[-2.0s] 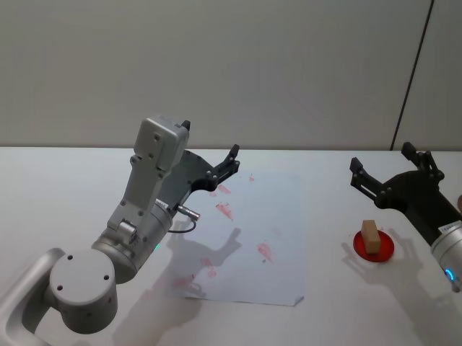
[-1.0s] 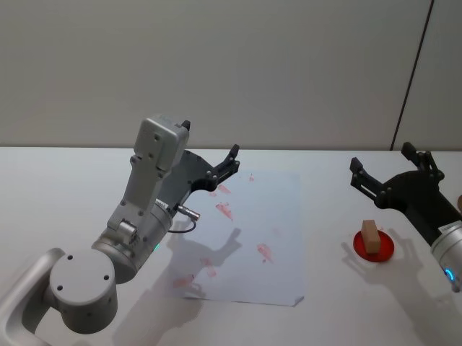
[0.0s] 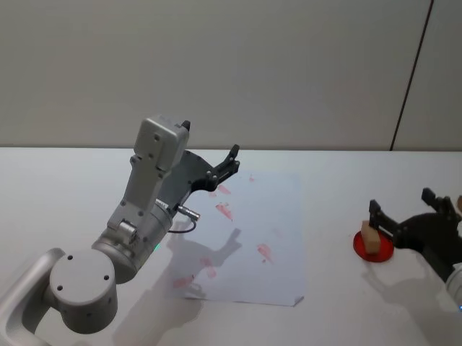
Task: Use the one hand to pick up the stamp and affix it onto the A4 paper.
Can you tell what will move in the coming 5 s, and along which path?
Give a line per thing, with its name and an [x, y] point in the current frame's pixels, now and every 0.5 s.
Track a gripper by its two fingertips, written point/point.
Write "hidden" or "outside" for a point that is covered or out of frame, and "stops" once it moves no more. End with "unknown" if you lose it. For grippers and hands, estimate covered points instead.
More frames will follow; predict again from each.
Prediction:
wooden block stamp: [371, 237] [371, 237] [371, 237] [371, 237] [371, 238] [370, 236] [362, 210] [331, 180] [289, 181] [270, 202] [270, 215]
robot's right gripper: [371, 208]/[420, 196] [354, 232]/[401, 221] [350, 243]/[396, 234] [346, 244]/[390, 234] [353, 242]/[378, 236] [360, 240]/[370, 238] [355, 214]/[366, 212] [323, 173]/[334, 170] [272, 181]/[281, 176] [259, 206]/[268, 201] [262, 223]/[271, 218]

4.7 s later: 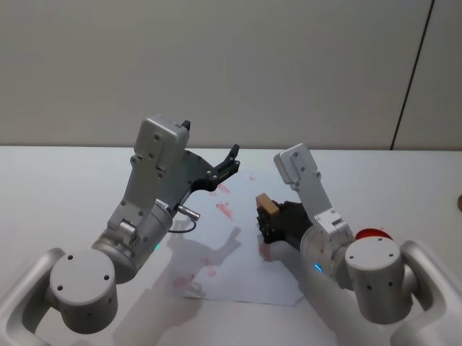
wooden block stamp: [268, 210] [271, 218] [273, 221] [272, 199] [277, 152] [320, 155] [358, 183] [380, 210] [386, 232] [387, 241] [384, 243]
robot's right gripper: [260, 214]/[268, 209] [264, 226]/[272, 221] [267, 228]/[276, 224] [261, 200]/[270, 196] [264, 146]/[274, 143] [310, 155]/[320, 152] [348, 185]/[359, 182] [372, 213]/[383, 211] [377, 237]/[388, 235] [374, 245]/[394, 240] [365, 250]/[405, 240]

